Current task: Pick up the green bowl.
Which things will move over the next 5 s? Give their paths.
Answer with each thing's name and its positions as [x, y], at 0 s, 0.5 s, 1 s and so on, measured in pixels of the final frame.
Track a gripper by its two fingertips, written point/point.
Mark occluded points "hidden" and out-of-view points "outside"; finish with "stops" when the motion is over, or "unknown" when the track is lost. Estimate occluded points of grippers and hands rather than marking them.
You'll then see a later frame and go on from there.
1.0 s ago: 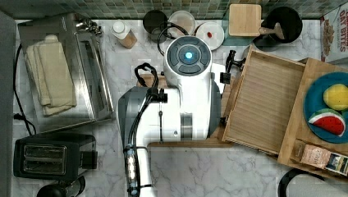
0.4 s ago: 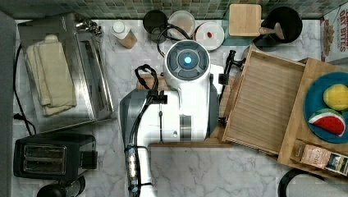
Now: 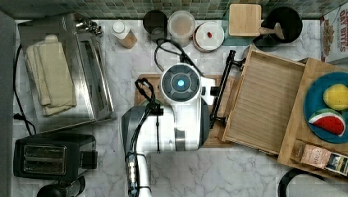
green bowl: [151, 110] [151, 110] [151, 110] [151, 110] [151, 110] [151, 110] [151, 110] [150, 110] [149, 107] [149, 112] [157, 115]
gripper: [178, 98]/[175, 94] [167, 123]/[164, 119] [168, 126]/[155, 112] [165, 129]/[150, 111] [165, 129]/[151, 112] [166, 131]/[152, 113] [166, 134]/[152, 118] [162, 136]/[151, 123] [155, 127]/[153, 123] [155, 130]/[153, 127] [163, 136]/[161, 132]

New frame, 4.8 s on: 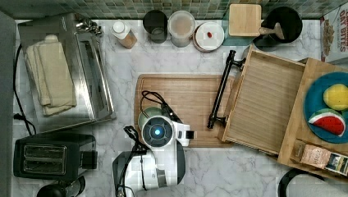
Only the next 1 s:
green bowl: [151, 120] [166, 108] [184, 97]
gripper: [160, 137]/[157, 134] [173, 130]/[171, 126] [186, 122]/[184, 117]

